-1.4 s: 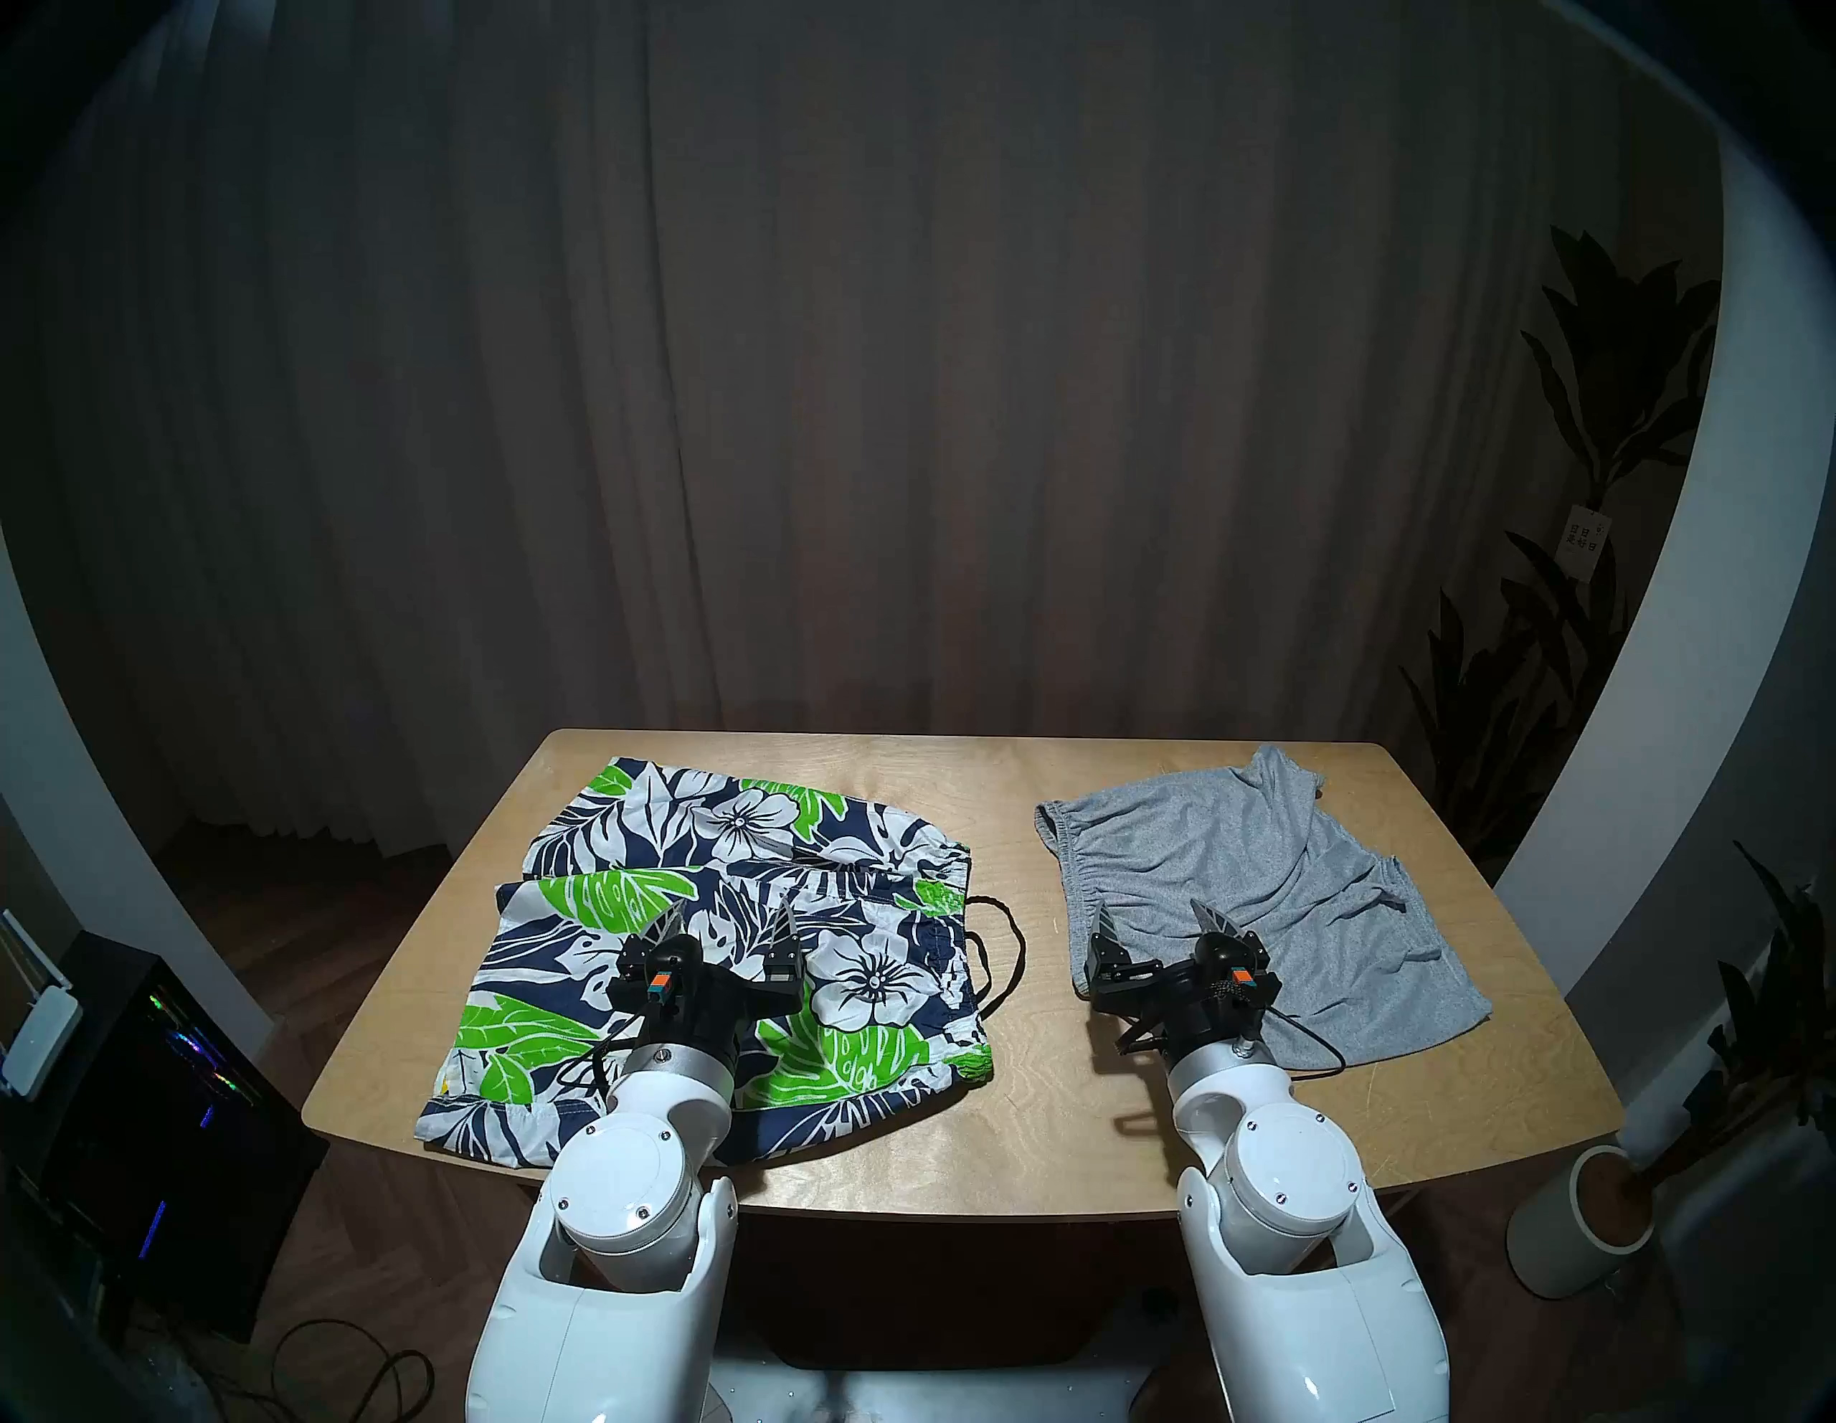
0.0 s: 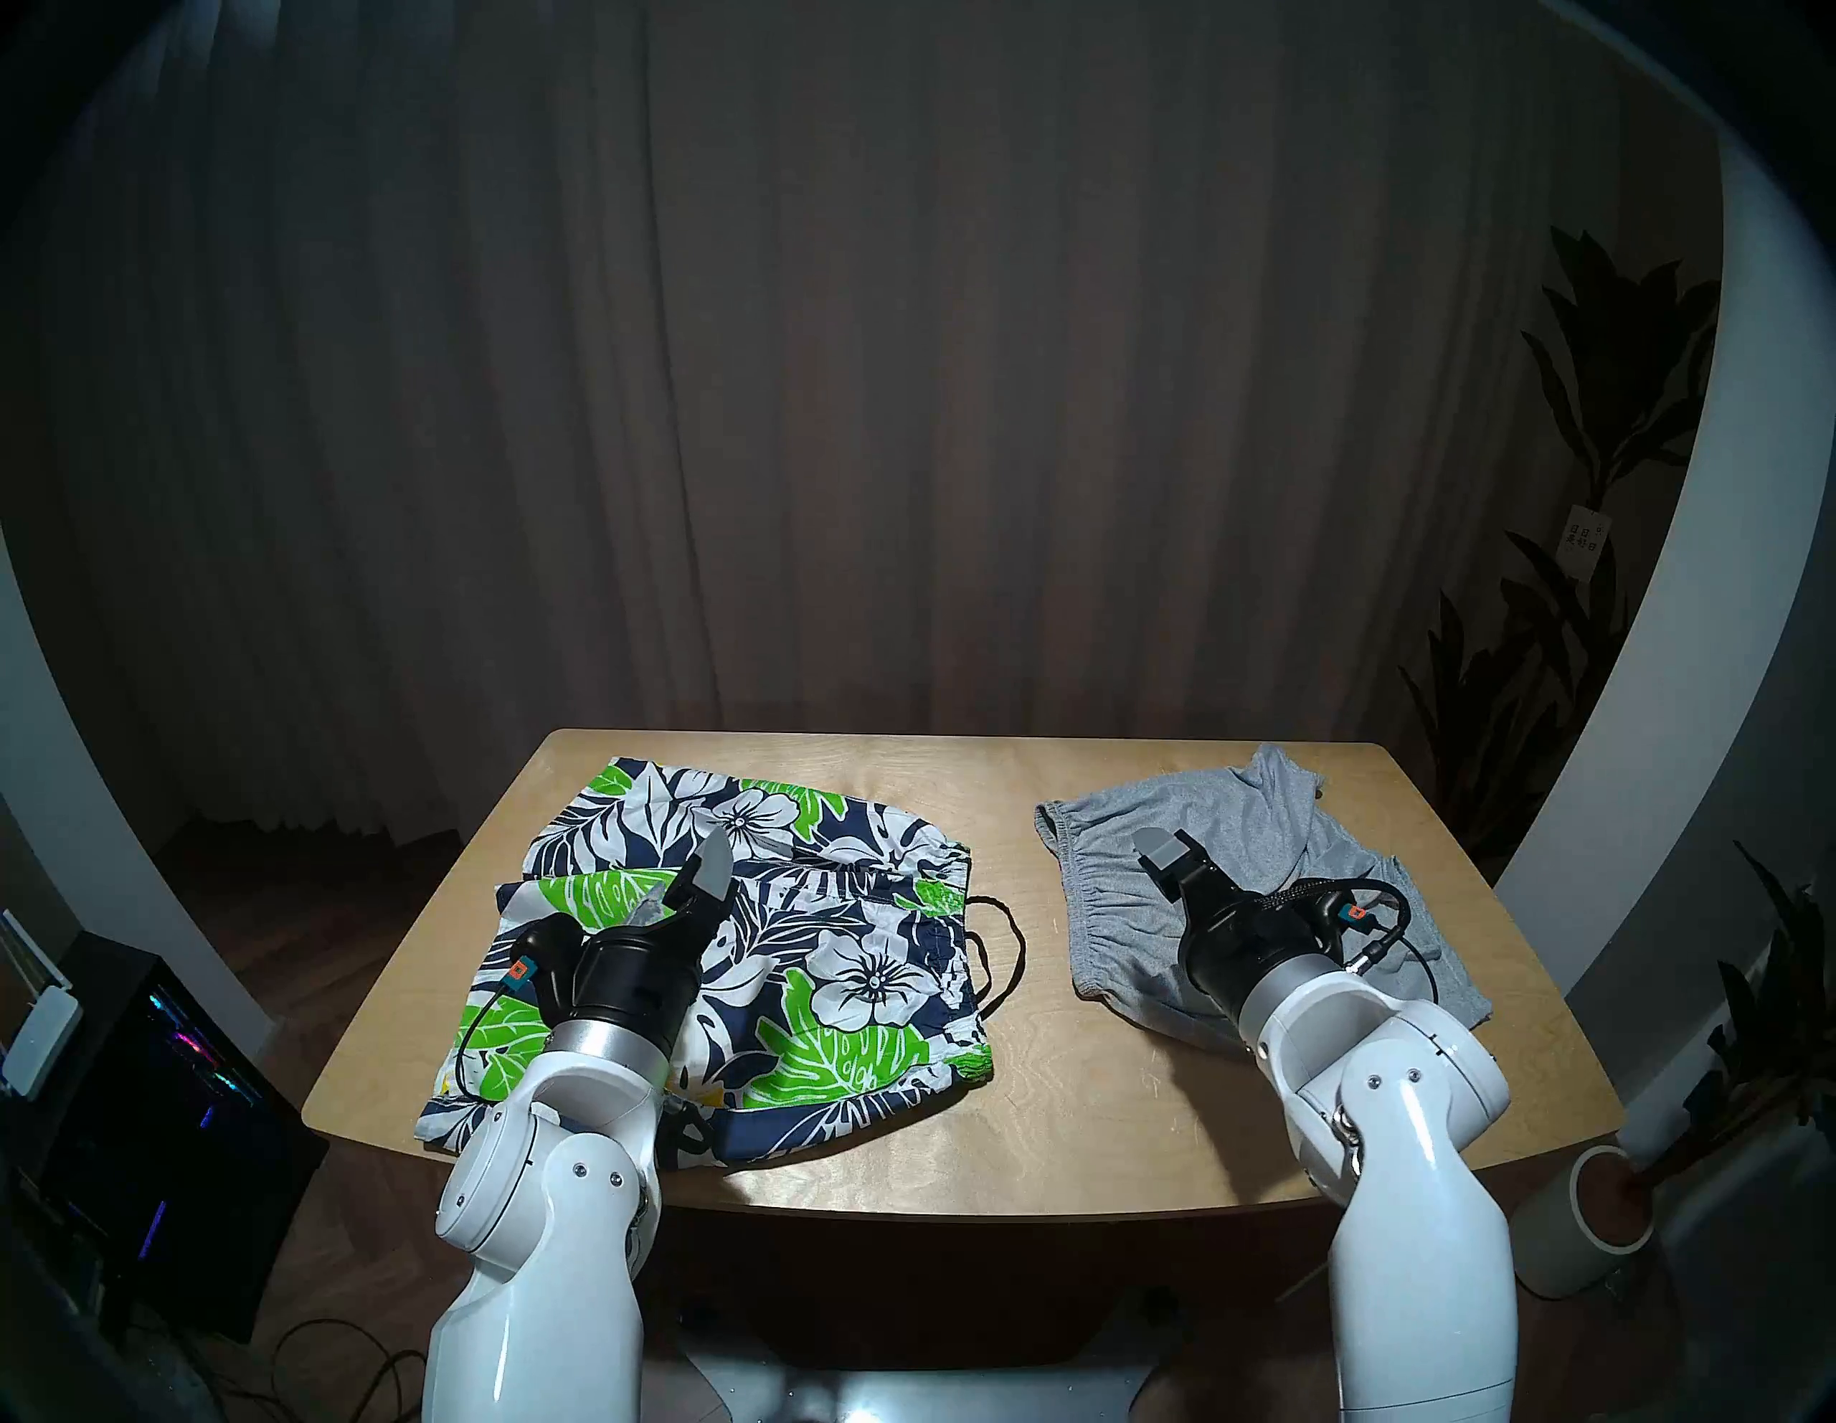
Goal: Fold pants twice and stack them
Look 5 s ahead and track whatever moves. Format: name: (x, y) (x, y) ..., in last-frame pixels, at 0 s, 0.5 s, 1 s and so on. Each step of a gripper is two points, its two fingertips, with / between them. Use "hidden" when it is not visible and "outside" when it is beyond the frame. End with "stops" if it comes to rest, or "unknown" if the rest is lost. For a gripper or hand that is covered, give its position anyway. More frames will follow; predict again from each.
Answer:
robot's left gripper: (673, 882)/(724, 834) (748, 889)/(777, 832) (815, 889)/(836, 823) (965, 935)/(991, 868) (1087, 965)/(1122, 894) (1080, 1002)/(1127, 934) (1093, 1014)/(1144, 949) (1095, 1014)/(1147, 949) (1107, 1022)/(1159, 957) (1092, 1028)/(1143, 961) (1107, 1023)/(1158, 957)
robot's right gripper: (1171, 899)/(1137, 835) (1194, 937)/(1167, 863) (1235, 928)/(1205, 854) (1321, 933)/(1313, 855) (1407, 1003)/(1415, 924) (1420, 1020)/(1434, 944) (1447, 1032)/(1455, 957) (1458, 1052)/(1451, 978) (1462, 1056)/(1470, 980) stops

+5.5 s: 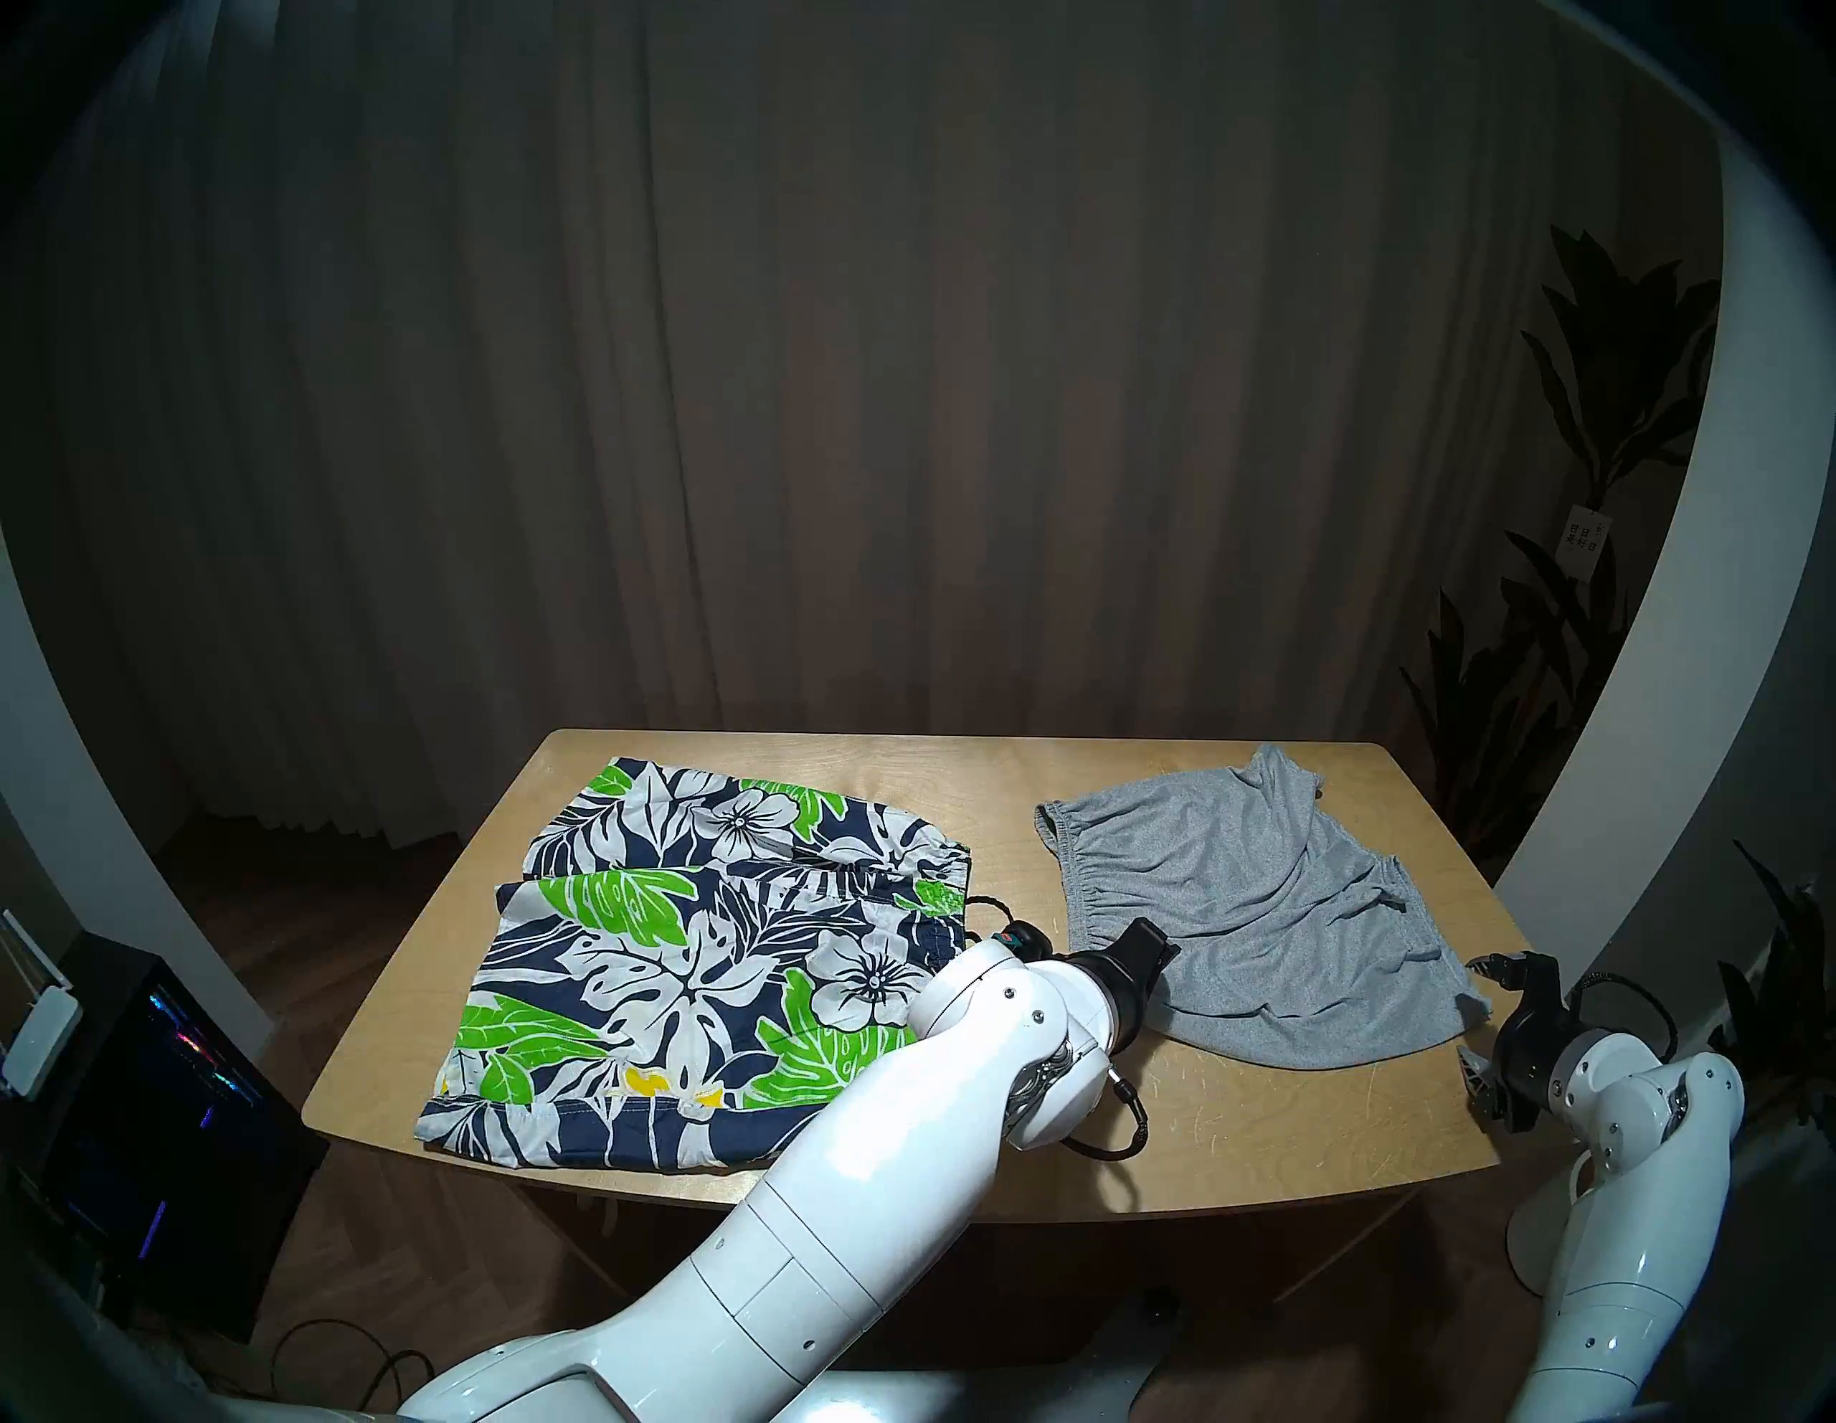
gray shorts: (1254, 912) (1254, 912) (1254, 912) (1251, 914) (1236, 923) (1215, 940) (1203, 955) (1199, 944) (1193, 919) (1192, 905) (1193, 898)
robot's left gripper: (1106, 1018)/(1162, 956) (1108, 1003)/(1163, 943) (1114, 1010)/(1168, 950) (1122, 997)/(1130, 988) (1097, 1012)/(1098, 1010) (1072, 1034)/(1074, 1032) (1051, 1041)/(1053, 1039) (1050, 1037)/(1052, 1035) (1025, 1010)/(1027, 1008) (1036, 962)/(1038, 959) (1038, 907)/(1040, 905)
robot's right gripper: (1459, 1051)/(1469, 969) (1458, 1041)/(1468, 961) (1455, 1038)/(1463, 960) (1450, 1026)/(1453, 1001) (1455, 1027)/(1455, 1025) (1451, 1035)/(1451, 1032) (1411, 1043)/(1411, 1040) (1428, 1023)/(1428, 1020) (1412, 958)/(1412, 955) (1405, 922)/(1405, 919) (1394, 890)/(1395, 887)

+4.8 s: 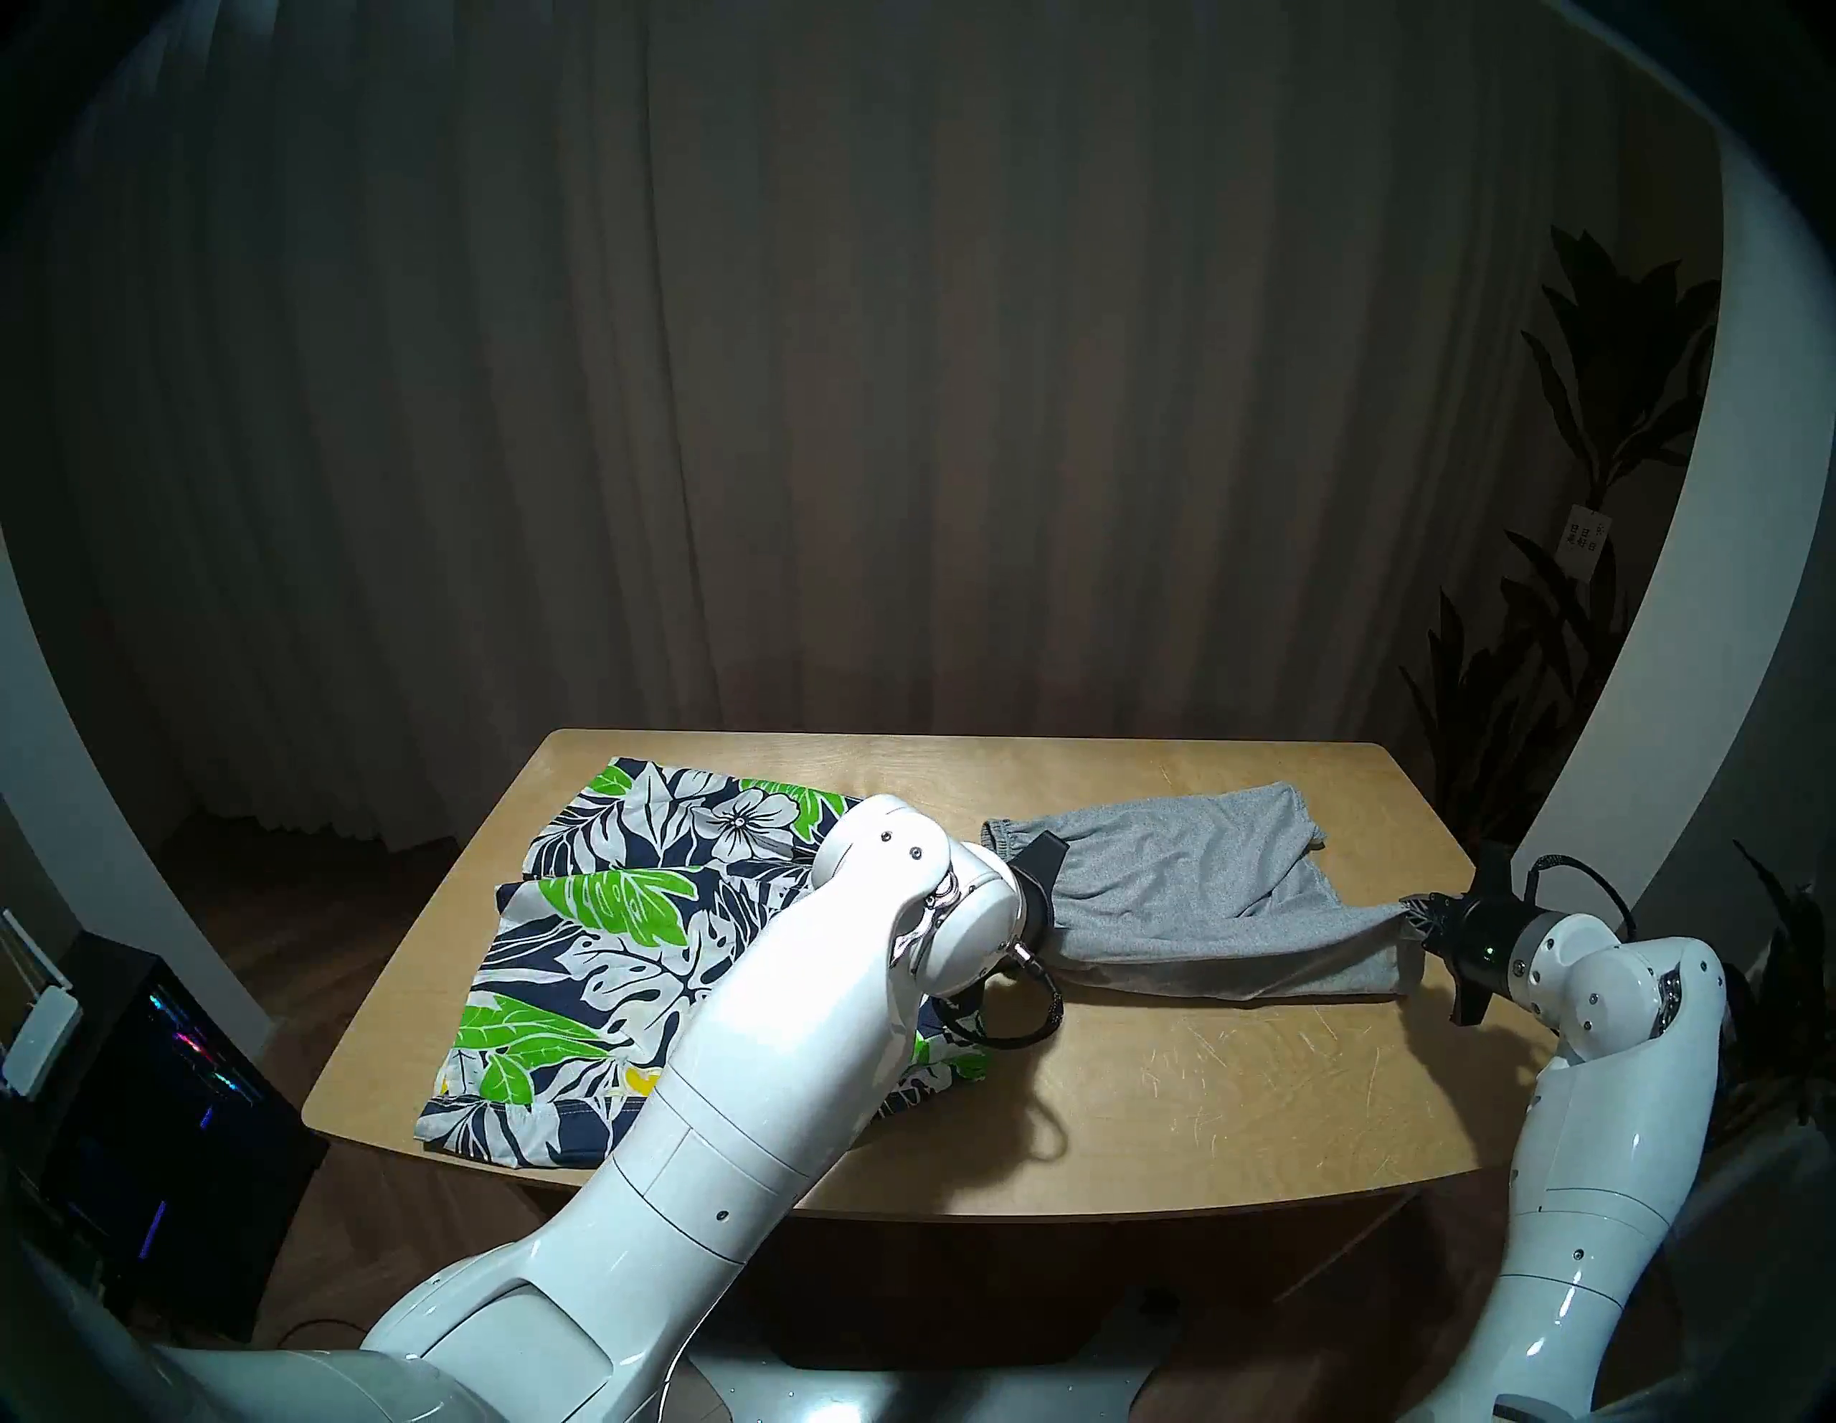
gray shorts: (1193, 901) (1192, 893) (1191, 885) (1186, 877) (1177, 870) (1171, 865) (1163, 861) stops
robot's left gripper: (1038, 929)/(1040, 926) (1031, 887)/(1032, 885) (1048, 845)/(1050, 843) (1011, 846)/(1012, 844) (1009, 831)/(1010, 829) (1012, 814)/(1014, 813) (997, 805)/(999, 803) (993, 792)/(1000, 783) (990, 795)/(1027, 735) (998, 774)/(1035, 714) (985, 756)/(1021, 696)
robot's right gripper: (1401, 904)/(1401, 902) (1382, 874)/(1382, 871) (1348, 832)/(1349, 829) (1328, 834)/(1328, 832) (1320, 801)/(1320, 798) (1301, 778)/(1301, 775) (1288, 777)/(1288, 775) (1276, 771)/(1276, 769) (1271, 774)/(1274, 754) (1259, 788)/(1272, 724) (1251, 761)/(1265, 697)

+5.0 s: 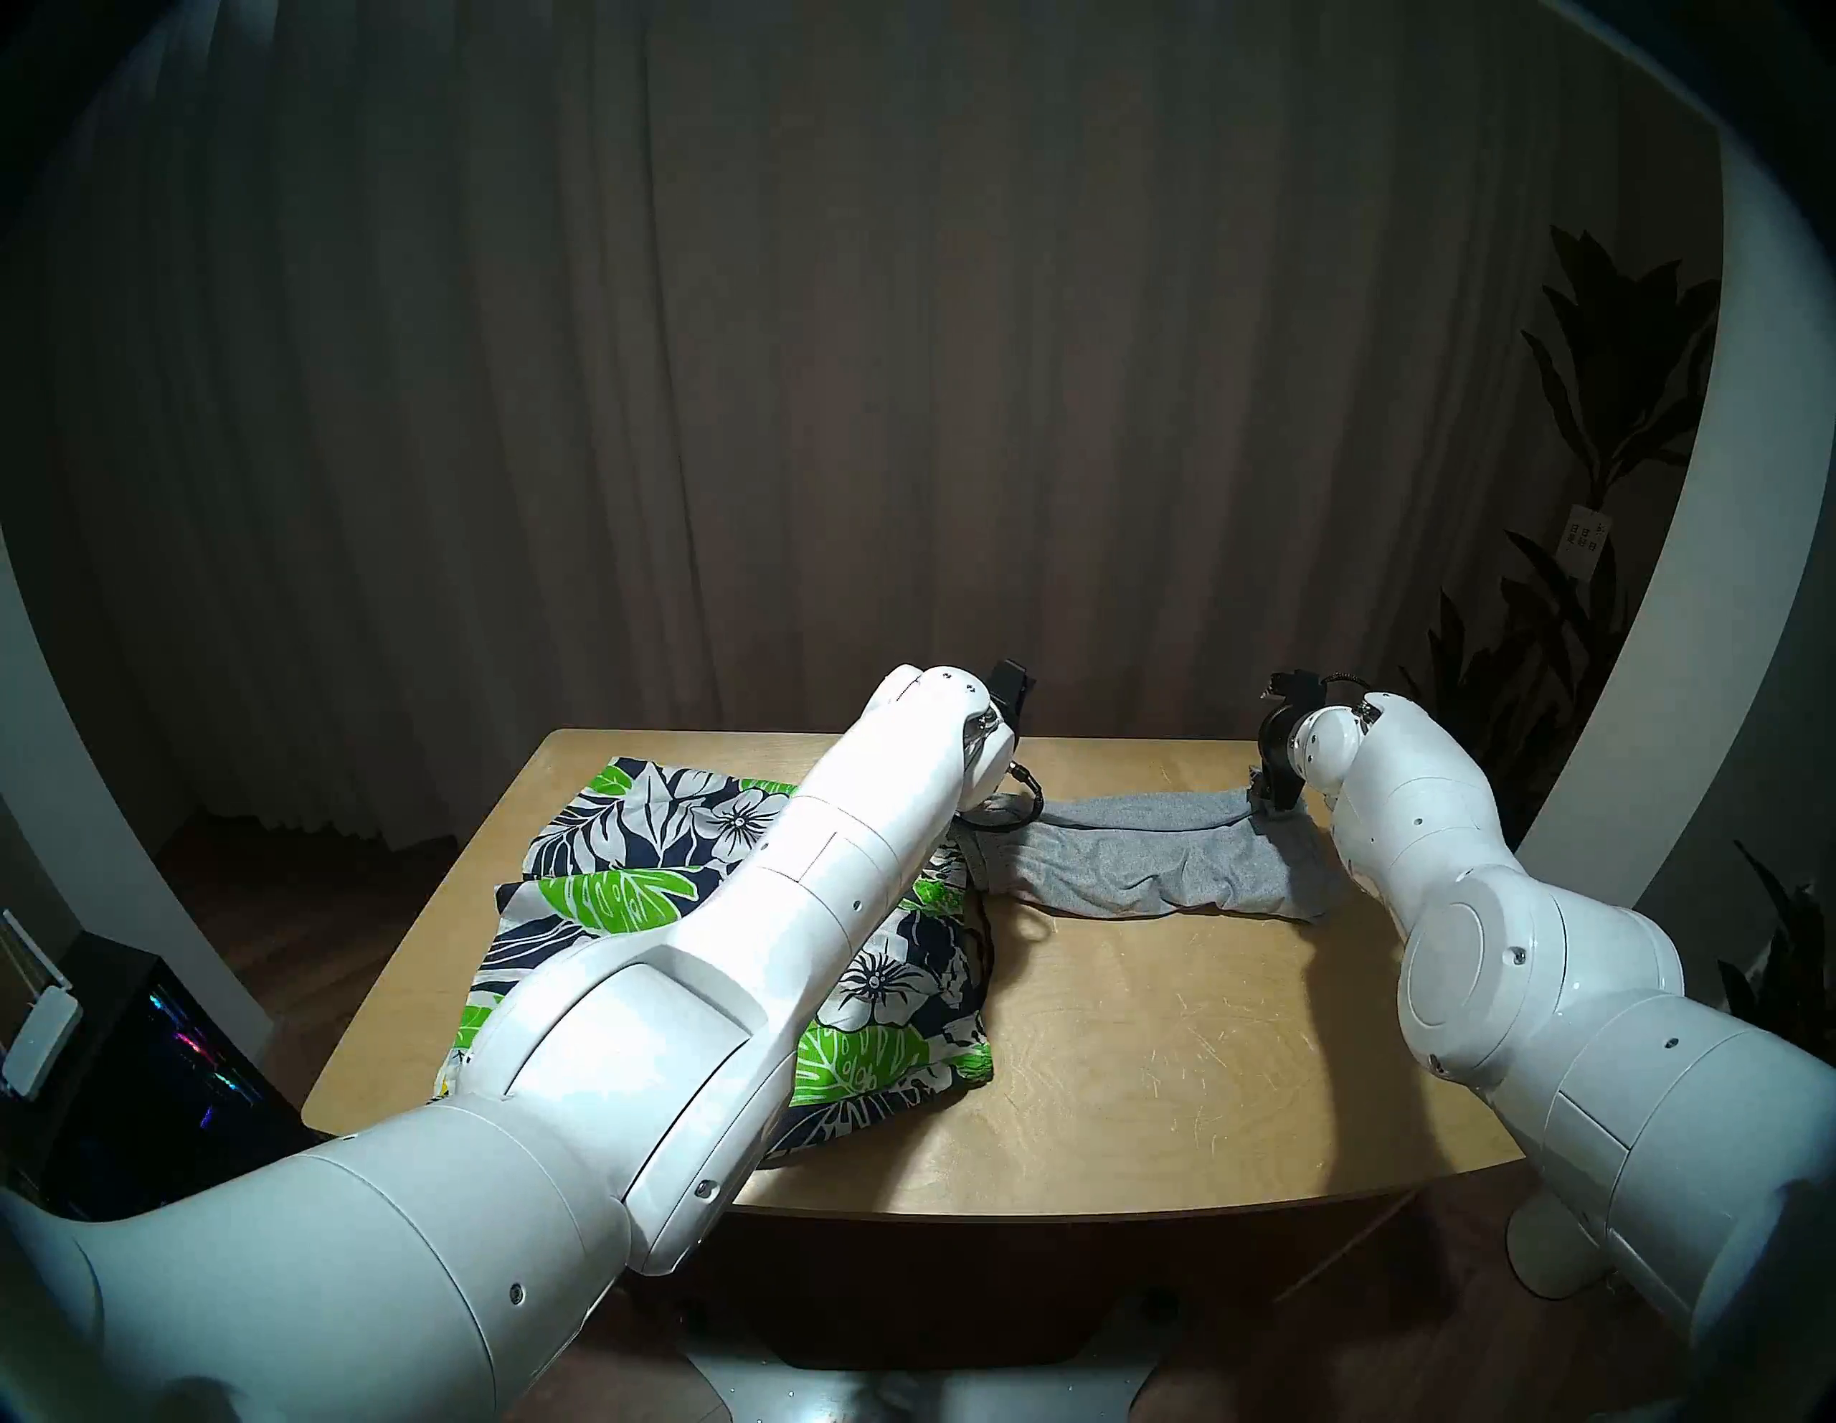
robot's left gripper: (985, 756)/(1021, 696) (981, 713)/(1019, 654) (959, 679)/(996, 620) (932, 681)/(966, 624) (894, 688)/(927, 631) (837, 689)/(868, 632) (803, 692)/(833, 636) (772, 713)/(803, 658) (762, 721)/(793, 667) (750, 725)/(781, 671) (737, 737)/(769, 683)
robot's right gripper: (1251, 761)/(1265, 697) (1250, 699)/(1264, 634) (1218, 674)/(1231, 608) (1185, 686)/(1196, 620) (1133, 707)/(1141, 641) (1093, 721)/(1100, 655) (1076, 716)/(1082, 649) (1063, 771)/(1069, 704) (1071, 773)/(1082, 705) (1072, 760)/(1088, 690) (1048, 791)/(1068, 720)

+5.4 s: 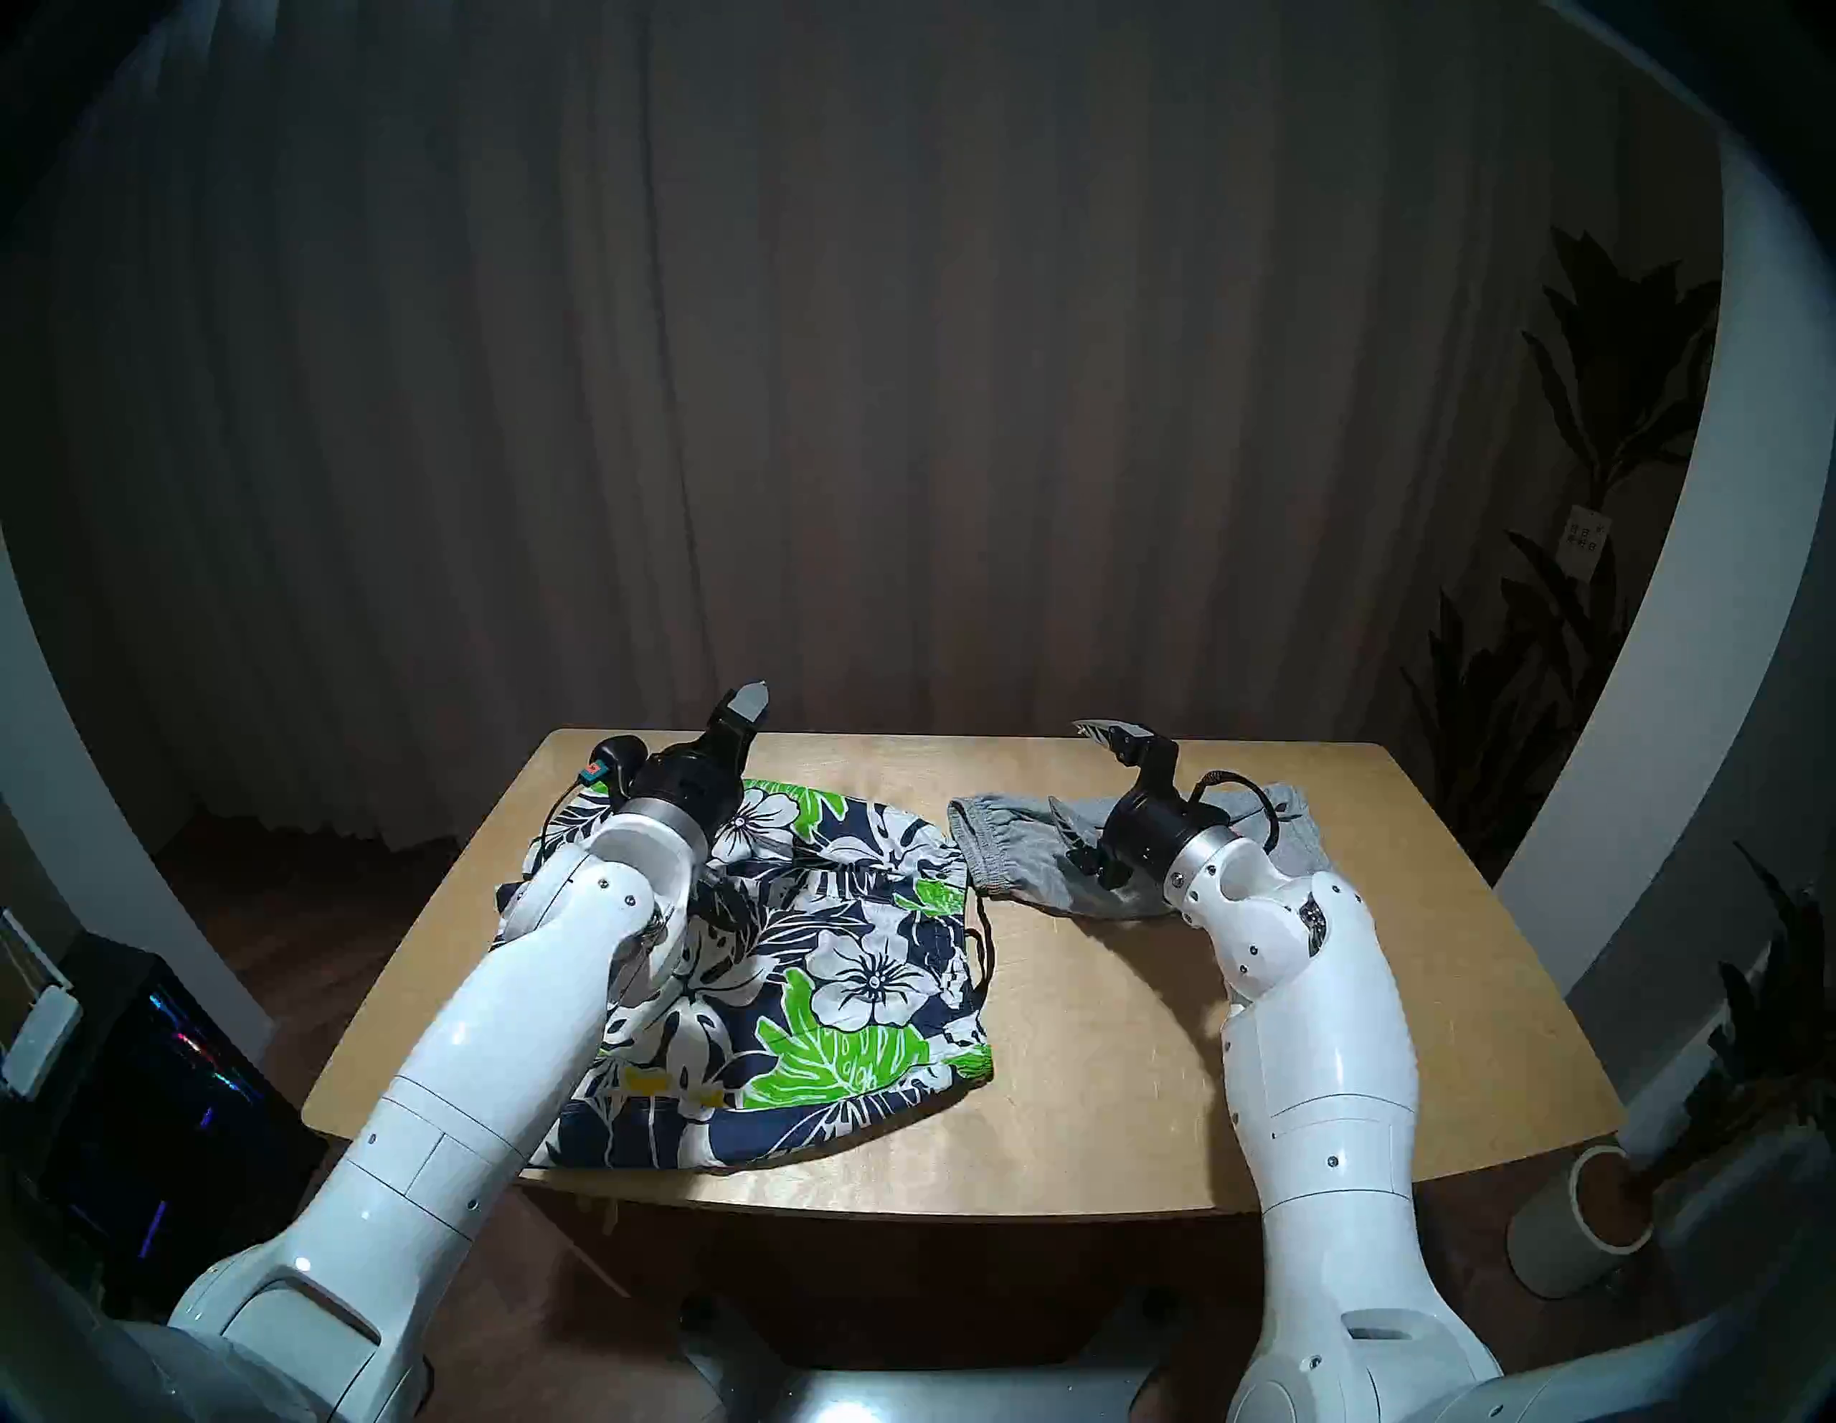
robot's left gripper: (731, 743)/(763, 690) (724, 750)/(757, 697) (720, 757)/(753, 705) (711, 769)/(746, 718) (693, 778)/(729, 728) (679, 783)/(716, 734) (665, 780)/(704, 732) (652, 781)/(691, 734) (635, 786)/(671, 739) (621, 800)/(654, 751) (610, 809)/(644, 760)
robot's right gripper: (1050, 795)/(1075, 724) (1078, 787)/(1109, 717) (1073, 806)/(1106, 735) (1033, 852)/(1065, 779) (994, 859)/(1032, 785) (1006, 792)/(1061, 718) (1100, 793)/(1174, 727) (1151, 860)/(1233, 802) (1144, 921)/(1222, 859) (1116, 911)/(1182, 840) (1055, 929)/(1105, 855)

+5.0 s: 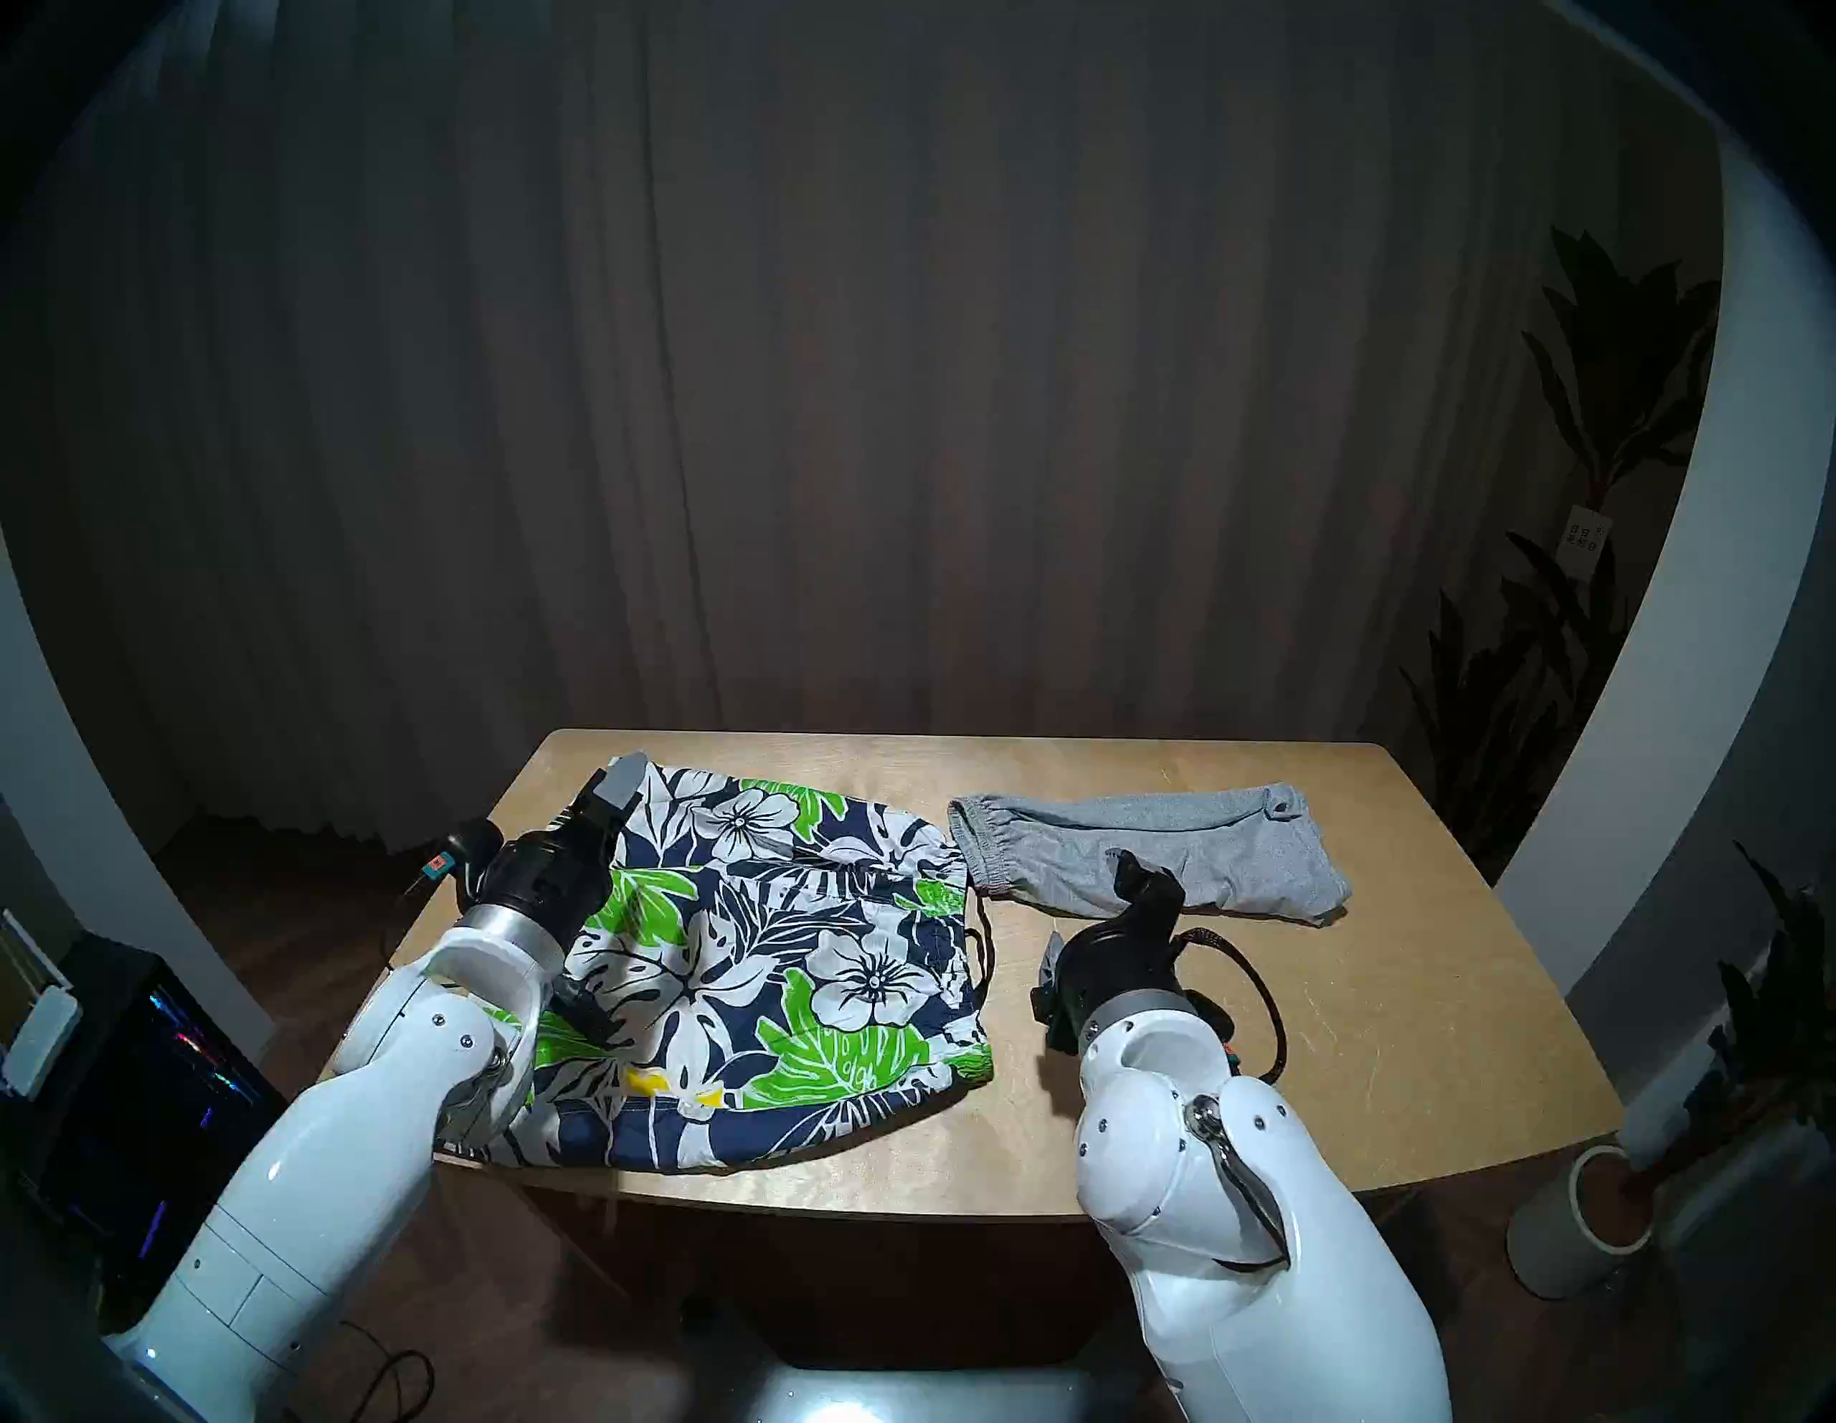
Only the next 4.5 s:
robot's right gripper: (1055, 929)/(1105, 855) (1027, 923)/(1063, 846) (1027, 919)/(1060, 842) (1026, 919)/(1063, 845) (1027, 913)/(1032, 839) (1008, 911)/(1012, 838) (1018, 926)/(1023, 855) (1009, 909)/(1013, 838) (997, 897)/(1003, 827) (998, 886)/(1006, 817)

